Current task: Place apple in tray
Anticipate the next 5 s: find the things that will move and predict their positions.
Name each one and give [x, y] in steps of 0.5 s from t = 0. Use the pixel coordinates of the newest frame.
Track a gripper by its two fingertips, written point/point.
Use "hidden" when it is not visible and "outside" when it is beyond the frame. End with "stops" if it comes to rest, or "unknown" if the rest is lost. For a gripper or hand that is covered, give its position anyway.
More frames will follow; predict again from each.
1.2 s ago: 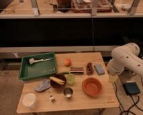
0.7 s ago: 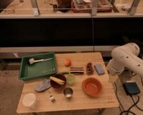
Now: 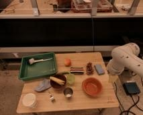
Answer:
robot's right gripper: [110, 81]/[106, 68] [110, 81]/[106, 68] [110, 81]/[106, 67] [100, 68]/[97, 56] [84, 59]/[80, 47] [76, 59]/[73, 49] [76, 59]/[73, 49] [73, 62]/[71, 53] [72, 65]/[72, 55] [68, 63]/[68, 54] [66, 65]/[64, 57]

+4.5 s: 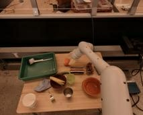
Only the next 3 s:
red apple: [67, 62] [67, 62] [66, 61] [66, 61] [57, 58] [45, 59] [41, 62]
robot's right gripper: [68, 63]/[68, 54] [66, 65]/[64, 57] [66, 65]/[65, 59] [65, 63]/[64, 59] [56, 60]/[54, 55] [46, 63]/[39, 55] [48, 68]/[39, 59]

